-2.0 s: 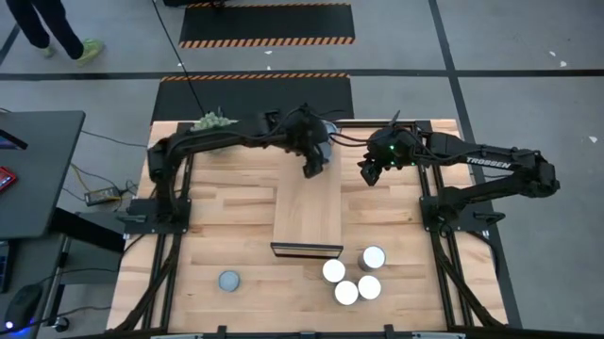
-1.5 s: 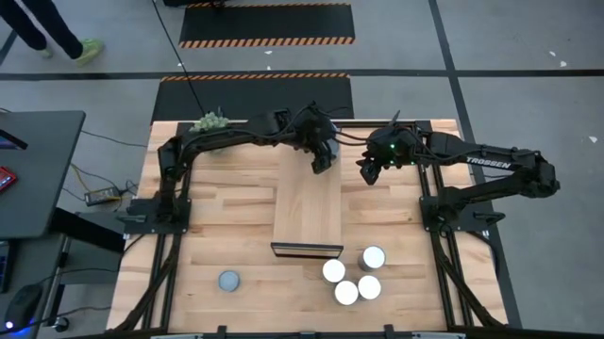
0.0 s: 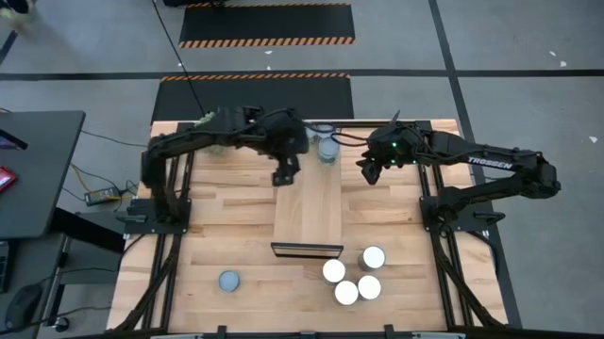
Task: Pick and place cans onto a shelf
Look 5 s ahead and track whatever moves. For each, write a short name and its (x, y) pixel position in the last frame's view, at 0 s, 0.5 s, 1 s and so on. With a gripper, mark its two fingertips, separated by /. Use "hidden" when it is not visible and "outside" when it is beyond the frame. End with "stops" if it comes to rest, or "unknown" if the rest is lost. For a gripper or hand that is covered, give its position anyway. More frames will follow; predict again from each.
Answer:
short can with grey lid: (229, 281) (229, 281) (229, 281) (229, 281) (229, 281) (231, 277) (234, 257) (244, 214) (274, 151) (301, 152) (306, 157)
robot's left gripper: (298, 147)/(299, 168) (247, 188)/(248, 203) (218, 243)/(218, 260) (218, 263)/(213, 285) (228, 270)/(225, 293) (235, 263)/(235, 286) (233, 256)/(235, 274) (244, 207)/(249, 222) (271, 144)/(279, 159) (298, 146)/(303, 161) (304, 148)/(308, 164)
robot's right gripper: (356, 164)/(362, 156) (356, 165)/(361, 157) (355, 164)/(360, 156) (355, 164)/(360, 156) (355, 164)/(360, 157) (355, 164)/(360, 157) (355, 164)/(360, 157) (358, 163)/(363, 156) (361, 157)/(366, 149) (362, 153)/(367, 146) (360, 150)/(365, 143)

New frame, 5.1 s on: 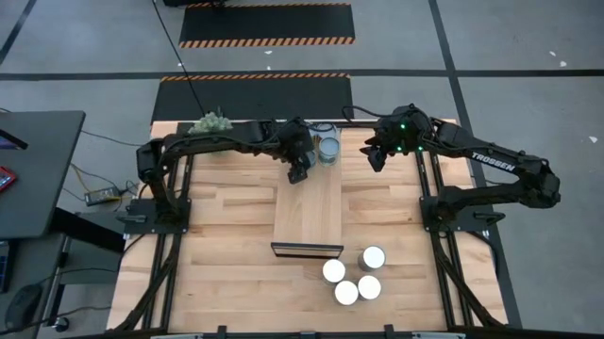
robot's left gripper: (303, 149)/(308, 165) (303, 149)/(308, 166) (300, 150)/(306, 168) (297, 154)/(304, 175) (298, 152)/(302, 175) (289, 147)/(293, 171) (295, 136)/(301, 160) (284, 138)/(290, 163) (283, 140)/(287, 162) (279, 141)/(283, 163) (276, 137)/(281, 158)
robot's right gripper: (360, 150)/(365, 143) (360, 151)/(365, 144) (360, 151)/(365, 143) (359, 150)/(364, 143) (359, 151)/(363, 143) (359, 151)/(363, 143) (359, 150)/(363, 143) (360, 169)/(363, 161) (366, 228)/(365, 217) (385, 257)/(380, 244) (393, 262)/(379, 240)

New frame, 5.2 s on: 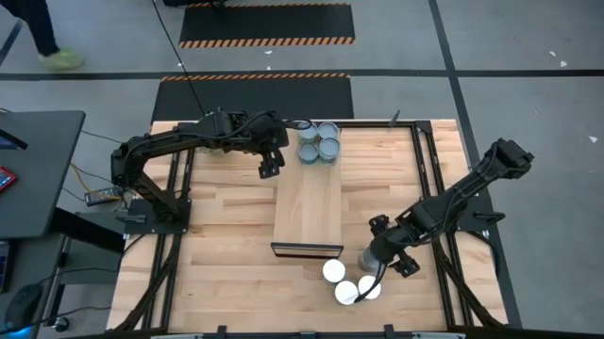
tall can with white lid: (372, 258) (367, 257) (365, 256) (365, 230) (361, 195) (343, 184) (331, 184) (329, 184) (331, 177) (330, 172) (328, 169)
robot's right gripper: (389, 267)/(376, 245) (375, 269)/(364, 246) (366, 267)/(357, 246) (367, 241)/(363, 221) (360, 201)/(361, 180) (342, 189)/(343, 168) (326, 191)/(329, 170) (323, 187)/(325, 162) (319, 179)/(319, 153) (336, 183)/(333, 157) (334, 173)/(333, 148)

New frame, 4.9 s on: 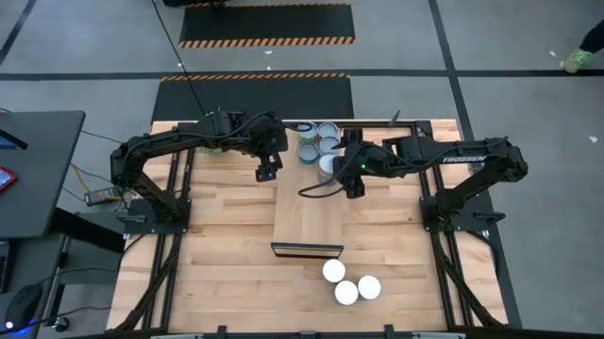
tall can with white lid: (328, 169) (328, 169) (328, 169) (316, 168) (309, 168) stops
robot's left gripper: (277, 142)/(279, 164) (276, 143)/(278, 165) (280, 143)/(281, 165) (280, 147)/(283, 168) (281, 147)/(283, 168) (274, 150)/(275, 171) stops
robot's right gripper: (334, 174)/(333, 148) (335, 185)/(335, 158) (349, 195)/(350, 172) (329, 192)/(330, 169) (324, 193)/(324, 170) (358, 223)/(354, 200) (383, 270)/(376, 246) (386, 294)/(382, 270) (376, 298)/(373, 274) (366, 304)/(364, 280) (359, 300)/(357, 275)

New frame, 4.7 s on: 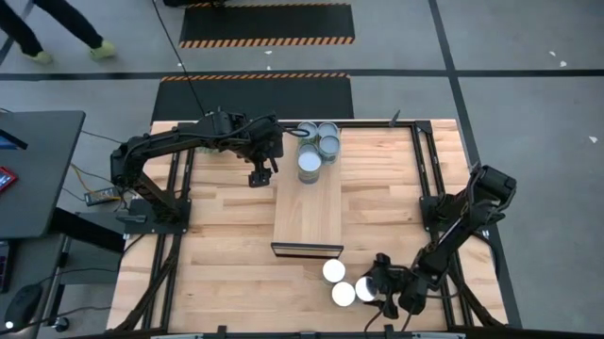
tall can with white lid: (365, 288) (368, 280) (366, 258) (359, 223) (352, 187) (340, 177) (335, 175) stops
robot's right gripper: (364, 303)/(362, 278) (359, 298)/(357, 276) (370, 266)/(370, 245) (366, 229)/(364, 208) (352, 195)/(351, 175) (335, 191)/(334, 172) (331, 189)/(331, 165) (328, 187)/(328, 163) (326, 185)/(326, 161) (324, 183)/(324, 158) (321, 179)/(322, 154)

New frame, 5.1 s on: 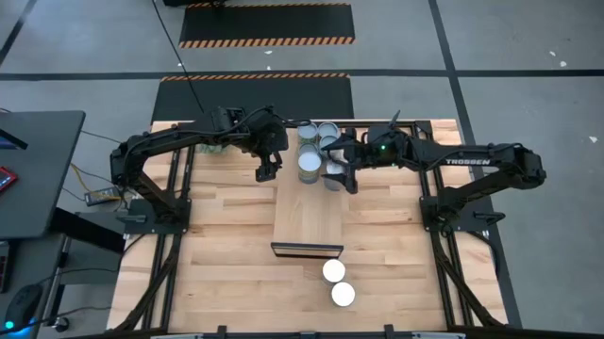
robot's left gripper: (280, 146)/(281, 167) (280, 146)/(281, 167) (283, 143)/(284, 164) (282, 143)/(284, 164) (288, 160)/(287, 181) (288, 163)/(287, 185) (291, 164)/(288, 185) (289, 172)/(285, 195) (295, 152)/(294, 174) (296, 167)/(294, 189) (298, 158)/(296, 181)
robot's right gripper: (321, 175)/(321, 150) (333, 167)/(334, 141) (357, 173)/(360, 151) (346, 179)/(351, 158) (341, 170)/(347, 150) (339, 177)/(345, 156) stops

